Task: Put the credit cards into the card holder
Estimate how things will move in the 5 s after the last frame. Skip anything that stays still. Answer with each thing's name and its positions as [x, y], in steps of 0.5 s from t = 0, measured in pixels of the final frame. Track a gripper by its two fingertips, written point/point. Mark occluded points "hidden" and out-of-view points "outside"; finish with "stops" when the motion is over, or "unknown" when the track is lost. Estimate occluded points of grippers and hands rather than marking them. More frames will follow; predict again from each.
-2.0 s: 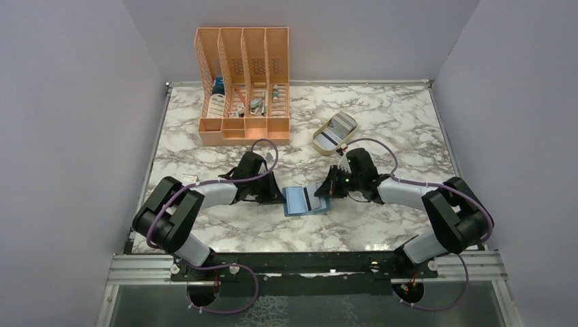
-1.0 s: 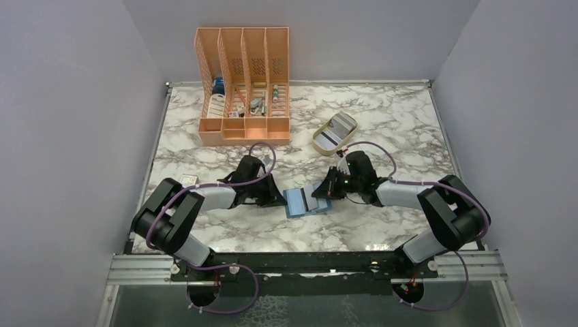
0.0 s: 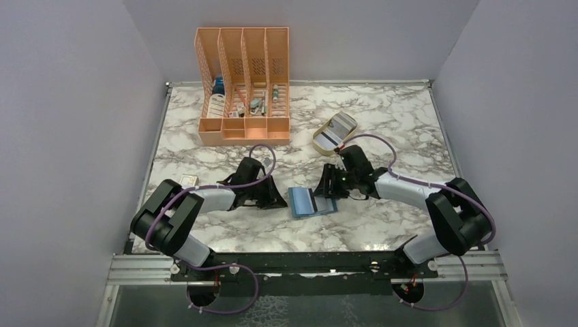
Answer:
blue card holder: [312, 201] [311, 203] [306, 206] [306, 205] [305, 206] stops
grey card with black stripe: [319, 199] [317, 201] [312, 204] [312, 204] [312, 205] [307, 207] [300, 207] stops
robot's right gripper: [314, 194]/[324, 196] [314, 195]/[320, 196] [313, 200]/[317, 201] [313, 201]/[317, 202] [313, 202]/[318, 203] [309, 206]/[312, 206] [299, 204]/[303, 205] stops

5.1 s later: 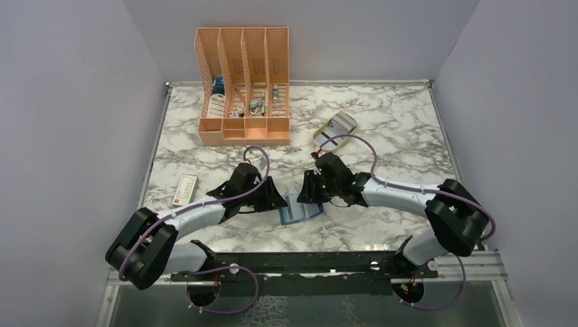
silver credit card: [338, 128] [338, 128] hidden hidden hidden hidden hidden hidden hidden [335, 129] [335, 142]
robot's left gripper: [281, 206]/[287, 204] [279, 194]/[288, 193] [284, 192]/[292, 191] [294, 194]/[301, 192] [305, 195]/[311, 194] [311, 194]/[318, 193] [310, 199]/[318, 198] [311, 202]/[318, 201] [311, 204]/[318, 204] [309, 203]/[316, 202] [305, 193]/[315, 191]
robot's right gripper: [298, 200]/[305, 199] [300, 168]/[310, 166] [322, 133]/[335, 130] [329, 121]/[341, 116] [334, 128]/[344, 121] [338, 128]/[348, 121] [340, 126]/[346, 122] [341, 126]/[346, 123] [343, 124]/[346, 122] [341, 125]/[342, 125] [337, 147]/[338, 147]

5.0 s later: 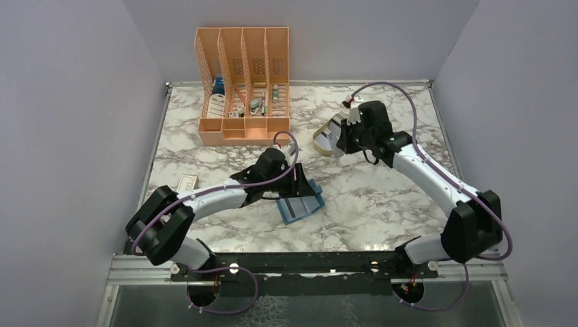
silver credit card: [336, 141] [314, 163] [310, 173] [310, 180] [305, 184] [295, 192] [291, 197] [292, 203] [296, 205] [299, 206] [302, 207]
robot's left gripper: [305, 194]/[314, 193] [302, 182]/[314, 179] [303, 180]/[310, 177] [306, 179]/[306, 179] [300, 183]/[300, 183] [290, 191]/[290, 191] [284, 195]/[284, 195] [287, 200]/[287, 200] [290, 204]/[290, 204] [296, 203]/[296, 203] [296, 203]/[297, 203]
robot's right gripper: [338, 144]/[339, 144] [320, 171]/[321, 171] [319, 175]/[319, 175] [318, 180]/[319, 180] [319, 181]/[325, 181] [311, 179]/[323, 177] [302, 181]/[312, 177] [314, 195]/[321, 193] [318, 197]/[326, 195] [310, 191]/[316, 189] [311, 195]/[314, 194]

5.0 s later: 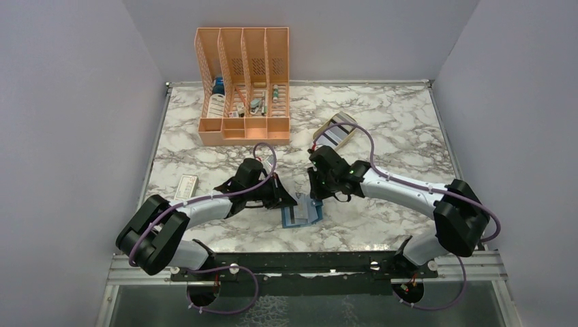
robot's left gripper: [296, 203]/[297, 203] [296, 205]/[296, 205] [298, 207]/[298, 207] [301, 208]/[301, 208] [301, 207]/[301, 207] [300, 208]/[300, 208] [302, 207]/[302, 207] [303, 206]/[303, 206] [302, 205]/[303, 205] [306, 206]/[306, 206] [305, 207]/[310, 205]
robot's right gripper: [312, 195]/[315, 194] [320, 198]/[322, 197] [324, 203]/[327, 202] [324, 202]/[326, 202] [324, 202]/[326, 201] [324, 202]/[326, 202] [324, 202]/[326, 202] [322, 201]/[328, 200] [325, 210]/[336, 209] [325, 214]/[332, 214] [324, 214]/[330, 214]

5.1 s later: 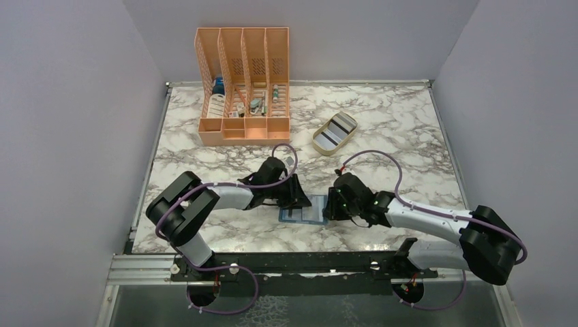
robot's left gripper: [304, 205]/[310, 203] [302, 205]/[310, 202] [302, 204]/[310, 202] [308, 204]/[312, 203] [308, 204]/[316, 203] [304, 201]/[315, 199] [295, 193]/[306, 191] [278, 189]/[288, 185] [281, 196]/[290, 191] stops
robot's right gripper: [324, 214]/[330, 213] [322, 209]/[328, 209] [318, 206]/[327, 206] [318, 208]/[324, 208] [318, 205]/[325, 204] [320, 202]/[330, 201] [319, 200]/[328, 199] [304, 201]/[309, 200] [299, 202]/[303, 202] stops

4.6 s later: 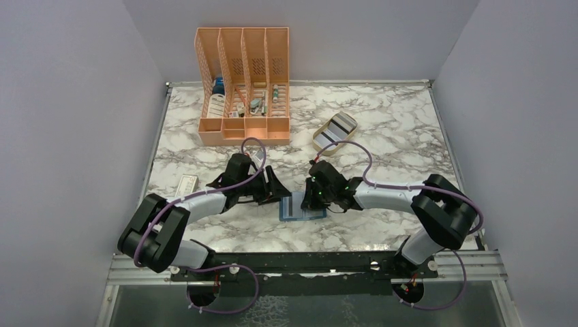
robot's left gripper: [281, 198]/[290, 193] [283, 198]/[292, 193] [286, 200]/[295, 196] [291, 200]/[298, 195] [303, 197]/[311, 194] [308, 198]/[317, 195] [294, 194]/[304, 192] [276, 184]/[288, 184] [267, 182]/[280, 183] stops
robot's right gripper: [302, 206]/[303, 206] [302, 206]/[303, 206] [302, 206]/[302, 206] [304, 202]/[307, 201] [320, 186]/[325, 186] [325, 183]/[331, 183] [325, 166]/[334, 165] [334, 136]/[348, 133] [330, 120]/[344, 113] [335, 125]/[347, 117] [339, 124]/[347, 118]

